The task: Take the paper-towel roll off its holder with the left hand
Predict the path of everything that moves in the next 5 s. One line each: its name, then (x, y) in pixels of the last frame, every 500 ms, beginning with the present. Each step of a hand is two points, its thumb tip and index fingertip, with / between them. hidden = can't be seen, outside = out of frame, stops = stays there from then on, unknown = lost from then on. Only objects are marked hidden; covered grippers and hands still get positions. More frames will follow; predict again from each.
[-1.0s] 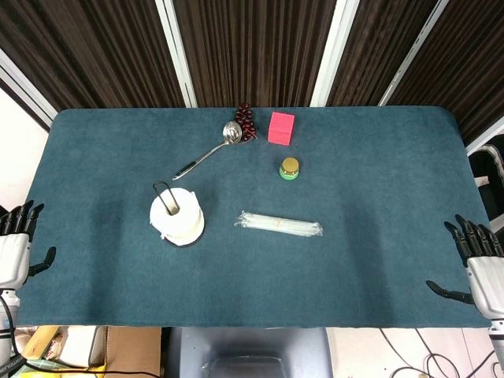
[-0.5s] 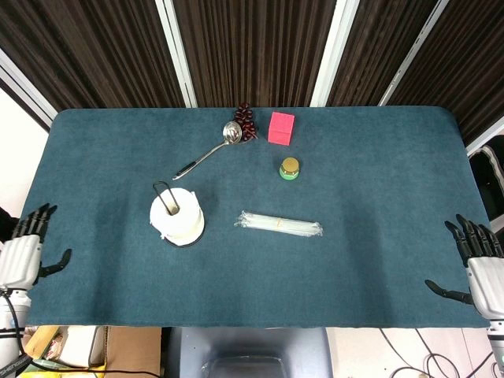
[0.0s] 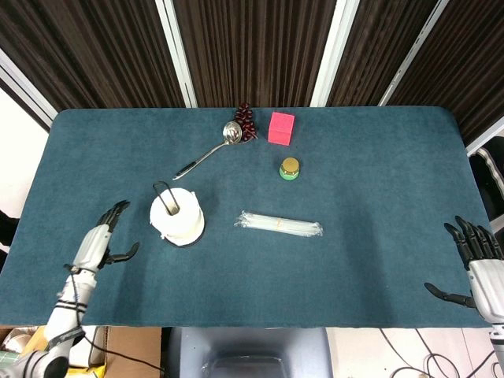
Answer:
white paper-towel roll: (177, 217) (180, 213) (191, 216) (200, 218) (189, 211) (162, 182) (118, 158) (71, 181) (68, 212) (83, 230) (84, 235)
black wire paper-towel holder: (179, 217) (181, 213) (192, 213) (202, 217) (195, 213) (178, 205) (172, 205) stops
left robot hand: (138, 243)/(128, 202) (160, 224)/(151, 187) (180, 235)/(172, 196) (194, 236)/(184, 196) (178, 223)/(170, 193) (148, 199)/(141, 162) (101, 177)/(90, 135) (56, 194)/(42, 159) (54, 221)/(40, 195) (69, 235)/(53, 215) (72, 239)/(47, 214)
right robot hand: (425, 284)/(445, 224) (429, 285)/(451, 224) (428, 285)/(449, 224) (428, 286)/(449, 224) (428, 286)/(448, 225) (426, 286)/(446, 225) (424, 285)/(443, 225) (421, 285)/(438, 226) (418, 287)/(433, 227) (417, 289)/(431, 229) (417, 289)/(430, 230)

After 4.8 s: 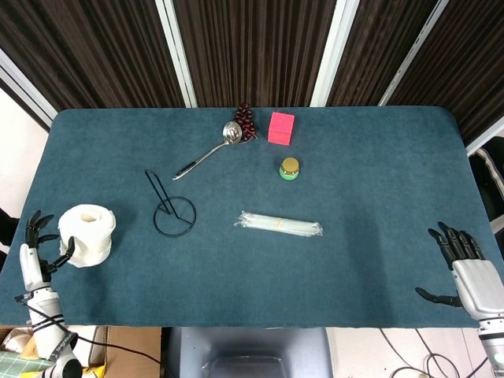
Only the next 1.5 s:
white paper-towel roll: (87, 235) (81, 235) (78, 241) (75, 247)
left robot hand: (72, 238)/(53, 217) (72, 242)/(39, 210) (65, 245)/(44, 213) (58, 247)/(50, 215)

